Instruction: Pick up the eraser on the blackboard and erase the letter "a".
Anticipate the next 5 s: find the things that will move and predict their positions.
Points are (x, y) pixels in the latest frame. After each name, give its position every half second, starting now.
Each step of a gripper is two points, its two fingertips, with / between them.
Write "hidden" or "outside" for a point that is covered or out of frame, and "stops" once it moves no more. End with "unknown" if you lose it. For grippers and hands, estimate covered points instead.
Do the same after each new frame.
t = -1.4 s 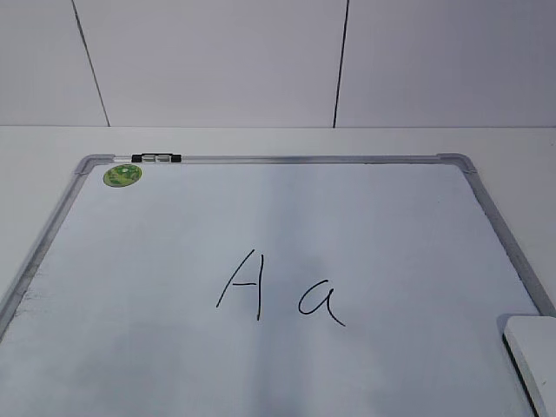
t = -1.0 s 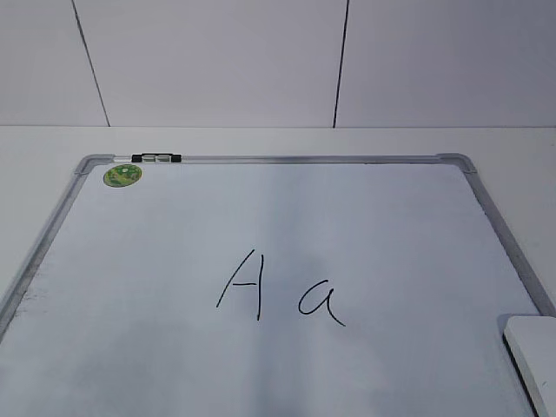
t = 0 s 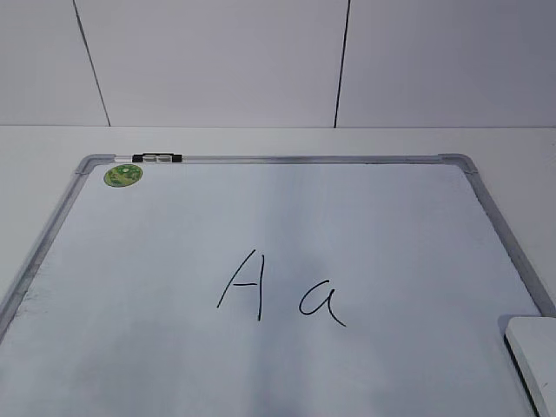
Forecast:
robot's right gripper: outside outside outside outside outside outside (554, 374)/outside (538, 376)/outside (534, 376)/outside (538, 398)/outside (531, 388)/outside

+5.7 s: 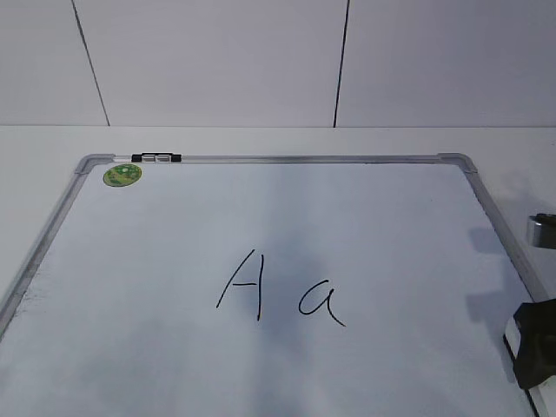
white whiteboard eraser: (554, 375) (554, 375) (554, 375) (554, 375) (553, 346) (544, 302) (522, 281) (495, 272) (471, 247) (462, 242) (459, 242)
robot's left gripper: outside outside outside outside outside outside outside outside outside outside outside/(10, 197)
robot's right gripper: (527, 391)/outside (528, 400)/outside (532, 401)/outside (534, 403)/outside (536, 365)/outside (527, 304)/outside (495, 286)/(548, 285) (463, 271)/(514, 266) (437, 254)/(487, 251) (429, 249)/(480, 248) (426, 249)/(476, 249)

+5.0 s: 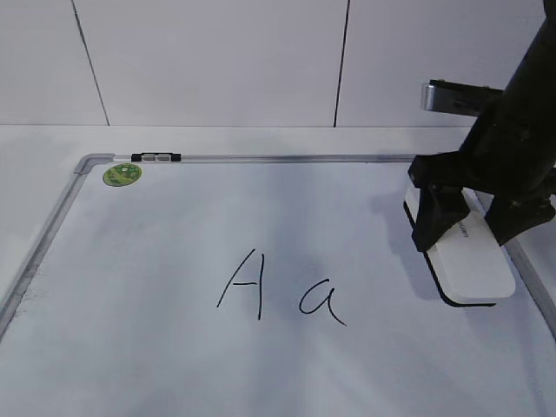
white whiteboard eraser: (460, 242) (456, 243) (453, 243) (453, 243) (452, 243) (451, 243) (446, 250) (425, 279) (392, 299) (374, 291) (364, 291)
robot's left gripper: outside/(7, 192) (15, 240)/(35, 239) (22, 257)/(37, 256) (25, 249)/(40, 249) (29, 260)/(43, 259) (33, 262)/(41, 262) stops
robot's right gripper: (426, 249)/(476, 249) (423, 249)/(473, 249) (419, 249)/(468, 249) (418, 249)/(468, 249) (418, 249)/(467, 249) (417, 249)/(466, 250) (417, 249)/(466, 250) (391, 281)/(438, 270) (367, 314)/(413, 299) (339, 283)/(382, 270) (336, 296)/(379, 284)

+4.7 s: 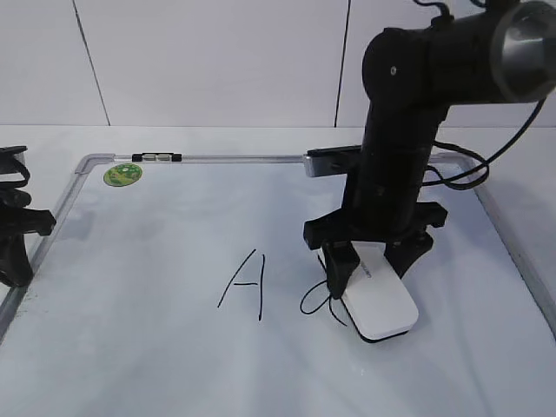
white whiteboard eraser: (367, 288) (362, 293) (357, 299) (328, 318) (331, 311) (355, 290) (339, 303) (336, 306) (343, 300) (350, 294) (334, 306)
robot's right gripper: (339, 294)/(381, 282) (336, 304)/(378, 291) (333, 307)/(375, 294) (296, 328)/(338, 308) (301, 325)/(343, 305) (340, 292)/(382, 282) (314, 311)/(356, 294) (299, 324)/(340, 303) (328, 299)/(370, 286) (326, 298)/(369, 287) (292, 327)/(335, 307)

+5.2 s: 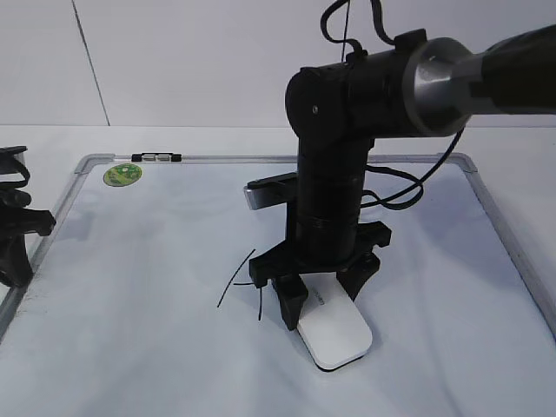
white whiteboard eraser: (322, 315) (358, 259) (394, 202) (477, 129) (526, 142) (517, 199) (514, 242) (509, 266) stops
robot's right gripper: (293, 327)/(335, 307) (332, 294)/(374, 281) (363, 212)/(408, 199) (447, 132)/(501, 124) (493, 144)/(549, 136) (488, 204)/(542, 194) (487, 246)/(540, 238) (478, 273)/(528, 270) (475, 277)/(524, 274) (475, 277)/(524, 273) (484, 276)/(533, 270)

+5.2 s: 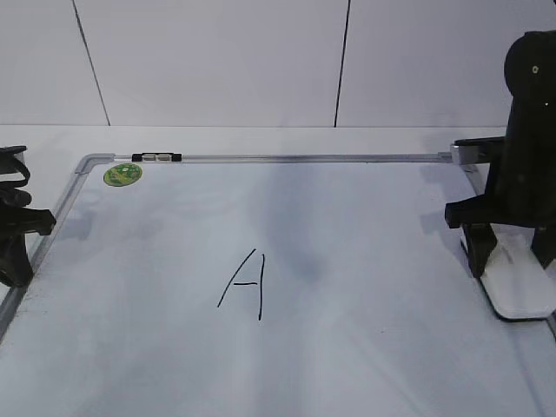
robot's left gripper: (38, 261)/(42, 261) (38, 261)/(42, 261) (38, 261)/(42, 261) (38, 261)/(42, 261) (36, 261)/(44, 260) (22, 257)/(44, 256) outside/(14, 180) outside outside stops
robot's right gripper: (482, 276)/(534, 269) (481, 275)/(534, 268) (471, 234)/(524, 228) (488, 175)/(546, 171) (508, 131)/outside (508, 147)/outside (525, 118)/outside outside outside outside outside

